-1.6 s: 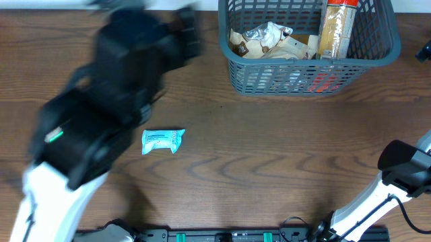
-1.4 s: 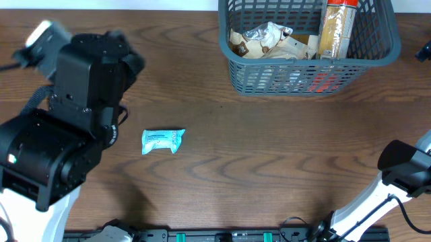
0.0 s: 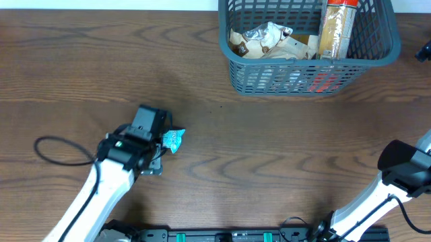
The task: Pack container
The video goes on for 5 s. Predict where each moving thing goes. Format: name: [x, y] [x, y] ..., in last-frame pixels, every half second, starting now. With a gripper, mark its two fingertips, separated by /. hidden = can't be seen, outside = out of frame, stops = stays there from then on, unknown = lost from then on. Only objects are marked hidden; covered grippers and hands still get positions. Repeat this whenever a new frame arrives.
small teal packet: [163, 141] [163, 141] [163, 141] [163, 141] [169, 130] [187, 75] [219, 14] [252, 12] [259, 27] [255, 47] [252, 65]
robot's left gripper: [154, 160]/[156, 127] [167, 166]/[168, 135] [166, 160]/[169, 130] [166, 163]/[169, 134] [171, 144]/[172, 143] [187, 64]/[188, 63] outside [256, 2]/[258, 2] [259, 14]/[260, 14] [251, 21]/[269, 16] [242, 20]/[264, 15]

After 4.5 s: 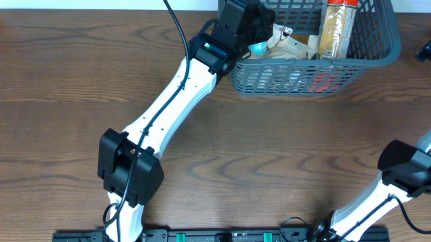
small teal packet: [255, 47] [252, 65] stops
robot's left gripper: [251, 21]/[269, 16] [242, 20]/[264, 15] [128, 49]/[162, 47] [48, 136]/[104, 139] [39, 175]/[94, 179] [25, 170]/[89, 181] outside/[60, 184] [51, 140]/[110, 144] [75, 132]/[125, 135] [88, 136]/[130, 136] [93, 137]/[131, 135]

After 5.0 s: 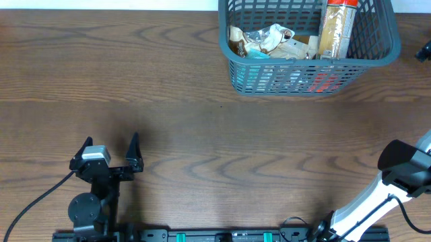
robot's right gripper: [428, 59]/outside [428, 59]/outside [427, 59]/outside [428, 59]/outside [428, 59]/outside [428, 58]/outside outside [403, 3]/outside [381, 57]/[428, 70] [341, 107]/[384, 109] [326, 121]/[366, 121]

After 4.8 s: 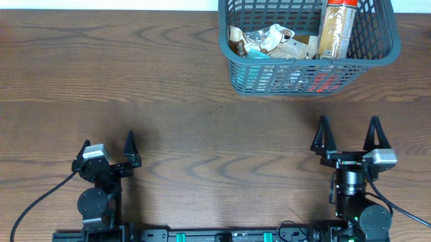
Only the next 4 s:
robot's right gripper: [328, 117]/[369, 117] [327, 124]/[369, 124] [319, 125]/[359, 125] [308, 131]/[345, 132] [304, 135]/[341, 134] stops

